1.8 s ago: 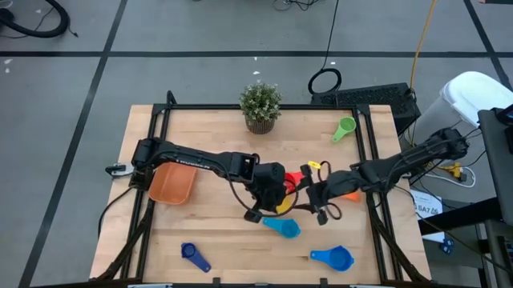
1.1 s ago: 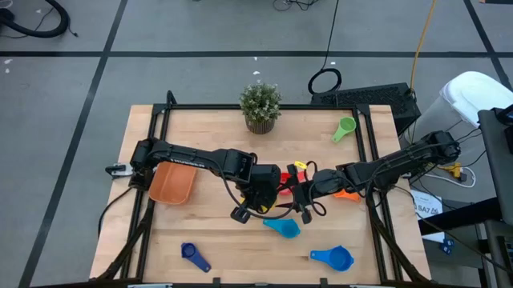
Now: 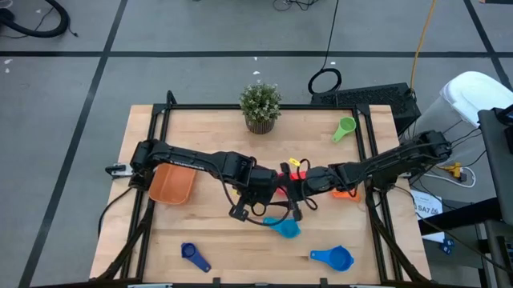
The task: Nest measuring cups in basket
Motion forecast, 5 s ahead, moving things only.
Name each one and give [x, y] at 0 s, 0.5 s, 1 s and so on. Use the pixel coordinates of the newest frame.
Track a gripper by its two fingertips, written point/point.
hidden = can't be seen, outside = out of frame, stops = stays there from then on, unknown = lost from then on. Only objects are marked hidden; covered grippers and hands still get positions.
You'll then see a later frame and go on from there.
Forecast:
yellow measuring cup: [248, 194] [272, 202] [296, 210] [297, 213] [300, 213] [300, 211] [301, 210] [305, 202] [308, 202] [307, 208] [309, 217]
robot's left gripper: [257, 201]/[257, 201] [280, 213]/[280, 213] [292, 226]/[292, 226] [294, 227]/[294, 227] [296, 227]/[296, 227] [297, 226]/[296, 226] [297, 223]/[296, 225] [302, 212]/[297, 218] [296, 187]/[291, 197] [291, 182]/[287, 191] [287, 176]/[284, 185]
robot's right gripper: [268, 206]/[265, 195] [294, 182]/[293, 170] [303, 198]/[299, 185] [292, 205]/[288, 192] [293, 205]/[288, 192] [286, 203]/[285, 200] [289, 201]/[289, 201] [300, 189]/[300, 189] [307, 190]/[307, 190] [307, 182]/[307, 182] [318, 201]/[318, 201]

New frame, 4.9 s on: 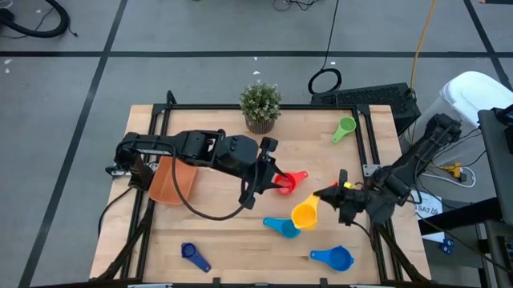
yellow measuring cup: [305, 213] [319, 228] [327, 238] [331, 245] [335, 247] [342, 252] [340, 249] [333, 242] [325, 235] [318, 228] [314, 224]
large blue measuring cup: [334, 258] [334, 258] [334, 258] [335, 259] [337, 261] [338, 262] [340, 266] [345, 271] [350, 276] stops
robot's left gripper: [287, 176]/[284, 185] [285, 175]/[282, 184] [281, 169]/[278, 178] [278, 157]/[276, 166] [272, 153]/[271, 163] [270, 153]/[269, 163] [272, 154]/[271, 164] [272, 155]/[271, 165] [270, 157]/[269, 167] [267, 158]/[267, 168] [272, 173]/[271, 183]
robot's right gripper: [315, 196]/[315, 196] [327, 213]/[327, 213] [337, 221]/[337, 221] [337, 226]/[337, 226] [340, 226]/[340, 226] [349, 234]/[349, 234] [348, 232]/[348, 232] [338, 222]/[338, 222] [333, 217]/[333, 217] [324, 202]/[324, 202] [328, 210]/[328, 210]

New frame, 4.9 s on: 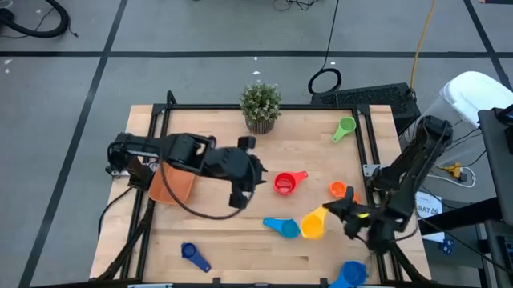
yellow measuring cup: [313, 223] [317, 229] [321, 236] [320, 238] [316, 237] [315, 236] [314, 231] [312, 224] [309, 217] stops
robot's left gripper: [268, 171]/[267, 180] [298, 200]/[295, 209] [306, 231]/[300, 240] [308, 240]/[301, 248] [309, 240]/[303, 247] [307, 244]/[306, 244] [306, 240]/[305, 240] [304, 233]/[303, 234] [303, 228]/[303, 228] stops
robot's right gripper: [324, 206]/[324, 206] [342, 216]/[342, 216] [337, 220]/[337, 220] [325, 218]/[325, 218] [314, 217]/[314, 217] [313, 216]/[313, 216] [322, 226]/[320, 219] [333, 221]/[330, 211] [349, 252]/[343, 244] [359, 267]/[353, 259] [365, 273]/[361, 265]

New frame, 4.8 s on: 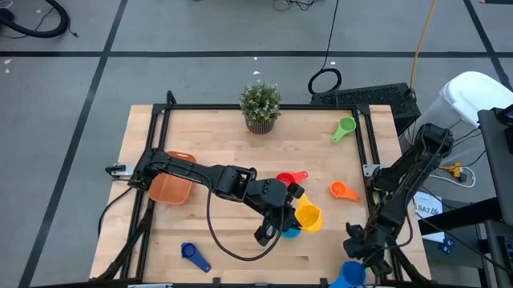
large blue measuring cup: [350, 276] [349, 277] [348, 277] [348, 276] [347, 273] [342, 266] [333, 257] [325, 247] [317, 234] [315, 230] [315, 230]
robot's left gripper: [302, 228]/[302, 228] [302, 228]/[302, 228] [302, 228]/[302, 228] [302, 228]/[302, 228] [302, 228]/[302, 228] [302, 228]/[302, 228] [302, 228]/[302, 228] [302, 228]/[302, 228] [300, 226]/[300, 226] [298, 222]/[298, 223] [295, 213]/[295, 213]
robot's right gripper: [365, 270]/[360, 262] [365, 273]/[362, 265] [364, 272]/[362, 264] [363, 272]/[361, 264] [351, 263]/[350, 255] [346, 254]/[345, 250] [330, 243]/[330, 240] [318, 231]/[317, 227] [311, 221]/[309, 212] [320, 209]/[318, 199] [325, 201]/[322, 191]

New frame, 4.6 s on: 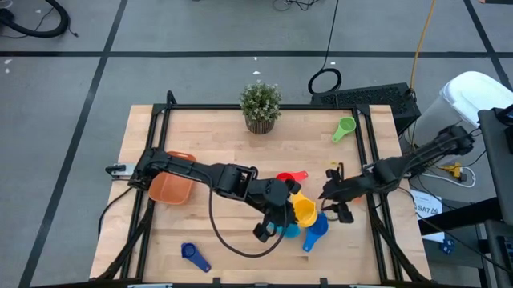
yellow measuring cup: [303, 210] [302, 205] [301, 201] [307, 206] [313, 210] [312, 211] [309, 208] [302, 197] [300, 187] [296, 198] [293, 218]
large blue measuring cup: [315, 230] [315, 230] [315, 230] [315, 230] [315, 231] [315, 232] [315, 232] [315, 230] [309, 228] [299, 226] [299, 226]
robot's left gripper: [298, 222]/[298, 222] [297, 209]/[297, 209] [305, 212]/[305, 213] [318, 213]/[318, 213] [320, 216]/[320, 216] [319, 219]/[319, 220] [318, 219]/[318, 220] [310, 205]/[310, 205] [306, 196]/[306, 197] [302, 202]/[302, 202] [299, 227]/[299, 227]
robot's right gripper: [322, 209]/[319, 199] [326, 197]/[324, 186] [326, 197]/[323, 186] [329, 187]/[326, 176] [330, 190]/[327, 179] [336, 207]/[330, 197] [342, 225]/[337, 217] [338, 239]/[334, 233] [324, 237]/[320, 231] [317, 226]/[314, 220] [324, 210]/[322, 203]

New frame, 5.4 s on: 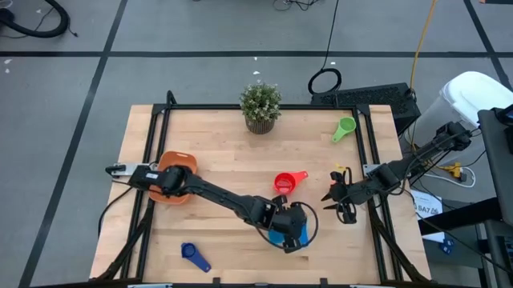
yellow measuring cup: [292, 218] [292, 218] [293, 218] [293, 218] [293, 218] [293, 218] [292, 220] [292, 220] [289, 218] [285, 215] [284, 211]
large blue measuring cup: [299, 226] [299, 226] [299, 226] [299, 226] [299, 226] [299, 226] [299, 226] [299, 226] [294, 224] [289, 222] [288, 218]
robot's left gripper: [298, 224]/[299, 226] [297, 214]/[300, 223] [267, 195]/[269, 201] [271, 200]/[271, 205] [272, 202]/[273, 207] [277, 203]/[278, 208] [274, 214]/[273, 219] [274, 213]/[274, 218] [274, 212]/[275, 217] [274, 213]/[274, 218] [270, 204]/[270, 209]
robot's right gripper: [324, 208]/[323, 201] [324, 211]/[322, 204] [325, 228]/[321, 221] [322, 236]/[319, 229] [313, 237]/[310, 230] [313, 237]/[310, 230] [315, 235]/[312, 228] [315, 239]/[312, 232] [304, 241]/[302, 234] [296, 232]/[294, 225] [301, 228]/[300, 221]

